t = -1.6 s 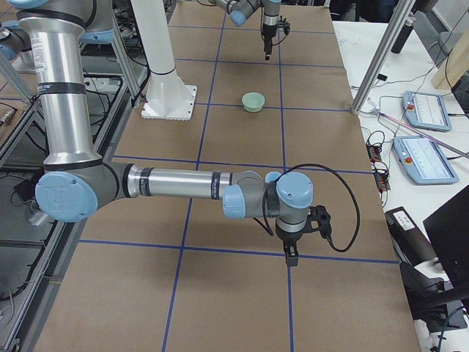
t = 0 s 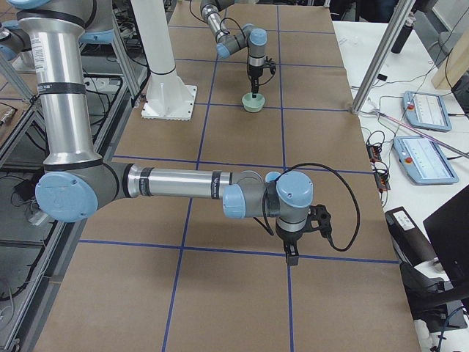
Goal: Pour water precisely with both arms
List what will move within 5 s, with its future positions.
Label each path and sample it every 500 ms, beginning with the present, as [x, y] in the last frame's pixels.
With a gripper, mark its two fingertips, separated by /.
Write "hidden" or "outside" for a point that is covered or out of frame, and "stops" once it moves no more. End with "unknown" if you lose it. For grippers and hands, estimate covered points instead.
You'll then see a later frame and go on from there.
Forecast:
pale green bowl: [254, 102] [254, 103] [257, 91] [261, 77] [263, 62] [264, 48] [263, 42] stops
robot's left gripper: [253, 92]/[254, 99] [252, 98]/[252, 98] [254, 91]/[254, 91] [259, 75]/[259, 75] [264, 55]/[264, 55] [263, 40]/[263, 40] [260, 36]/[260, 36] [259, 37]/[259, 37] [259, 33]/[260, 36] [266, 19]/[266, 22] [270, 1]/[268, 6]

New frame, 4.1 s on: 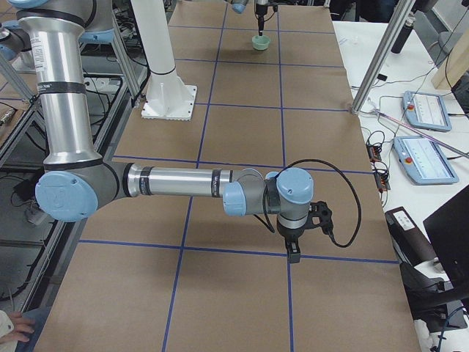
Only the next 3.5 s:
robot's left gripper: [261, 30]/[262, 33] [268, 15]/[267, 19] outside/[267, 2] outside stops

